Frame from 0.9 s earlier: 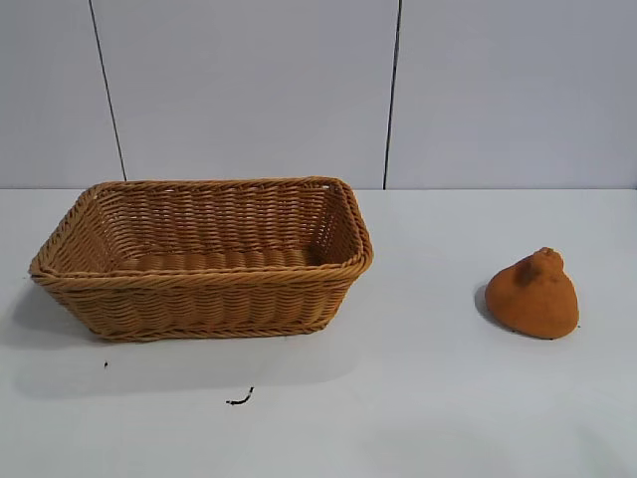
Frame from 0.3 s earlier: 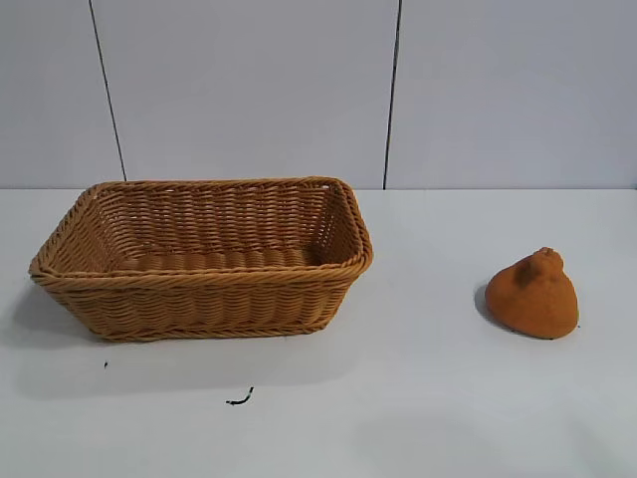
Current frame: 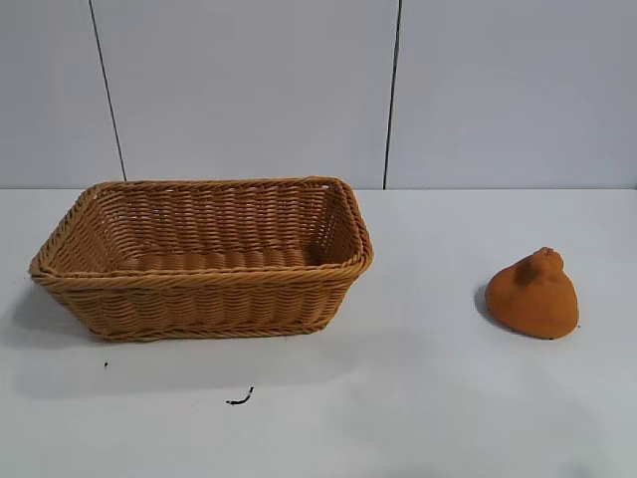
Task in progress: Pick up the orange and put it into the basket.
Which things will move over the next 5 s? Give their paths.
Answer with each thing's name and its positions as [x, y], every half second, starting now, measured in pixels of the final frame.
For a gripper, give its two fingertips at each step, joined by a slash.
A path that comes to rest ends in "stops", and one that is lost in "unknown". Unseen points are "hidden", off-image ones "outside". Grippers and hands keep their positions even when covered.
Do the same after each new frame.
orange with a knobby top: [533, 297] [533, 297] [533, 297] [533, 297] [533, 295] [537, 229] [453, 174] [364, 120] [262, 152] [245, 230] [237, 259]
black robot gripper: outside [586, 73]/[635, 88] [549, 154]/[629, 168] [498, 267]/[599, 281] [513, 291]/[572, 295] [532, 226]/[567, 213] [448, 171]/[483, 155] [359, 116]/[395, 99] [253, 147]/[295, 135] [220, 219]/[279, 213] [186, 203]/[277, 201]

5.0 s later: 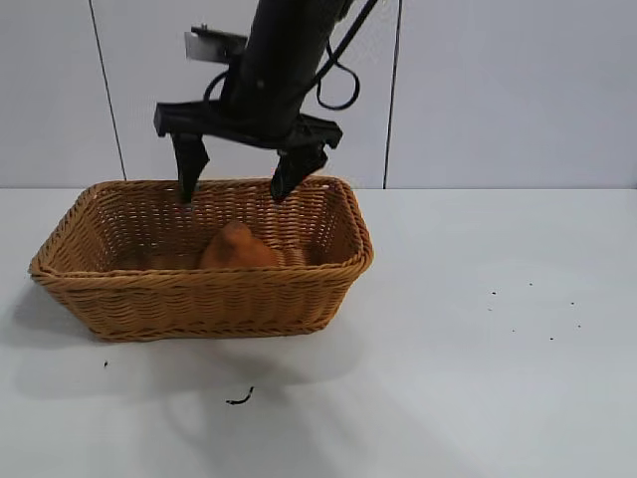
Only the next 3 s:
black robot gripper: [186, 203]/[277, 201] [263, 124]/[349, 118] [435, 101]/[518, 103] [499, 122]/[587, 126] [595, 169]/[633, 180] outside outside

